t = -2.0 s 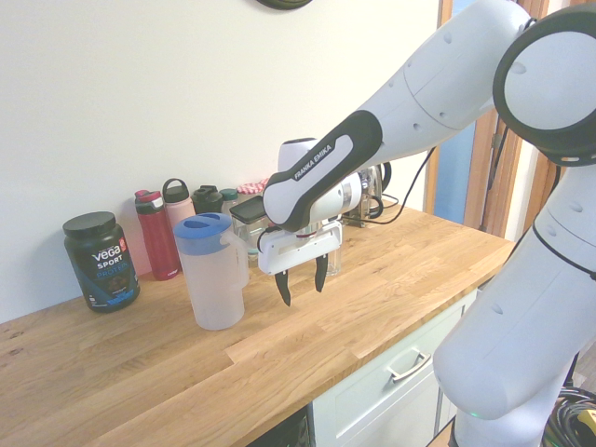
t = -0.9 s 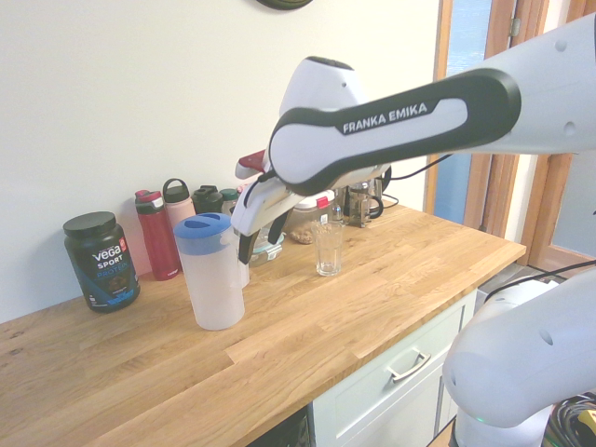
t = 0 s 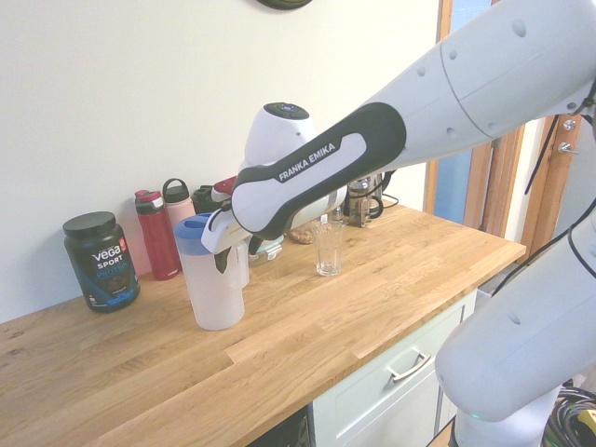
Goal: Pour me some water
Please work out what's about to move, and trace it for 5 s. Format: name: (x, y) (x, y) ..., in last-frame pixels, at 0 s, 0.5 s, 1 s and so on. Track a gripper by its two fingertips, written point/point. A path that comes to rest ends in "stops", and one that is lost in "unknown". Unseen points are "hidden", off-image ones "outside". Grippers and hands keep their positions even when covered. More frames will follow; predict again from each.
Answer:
translucent pitcher with blue lid: (212, 271) (212, 270) (212, 268) (209, 268) (206, 267) (243, 234) (286, 196) (327, 170) (355, 189) (368, 197) (378, 211)
robot gripper: (222, 273)/(252, 254) (220, 261)/(246, 247) (221, 258)/(241, 244) (221, 257)/(235, 246) (221, 255)/(230, 248) (260, 219)/(268, 213) (306, 176)/(313, 172) (350, 147)/(356, 145) (376, 165)/(380, 163) (387, 174)/(388, 171) (394, 188)/(390, 184)

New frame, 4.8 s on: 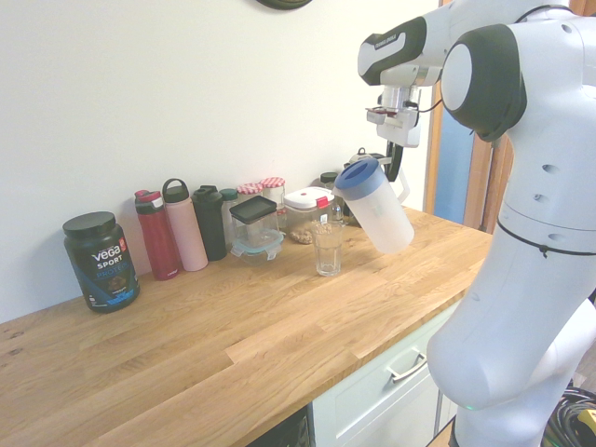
translucent pitcher with blue lid: (374, 204) (382, 219) (383, 210) (376, 203) (369, 196) (351, 192) (307, 194) (264, 196) (235, 213) (225, 238) (216, 253)
robot gripper: (392, 182)/(389, 178) (396, 196)/(391, 192) (393, 188)/(388, 185) (388, 183)/(384, 180) (382, 177)/(379, 174) (365, 175)/(363, 172) (322, 179)/(324, 177) (279, 184)/(285, 181) (249, 209)/(257, 205) (236, 236)/(243, 231) (224, 249)/(232, 244)

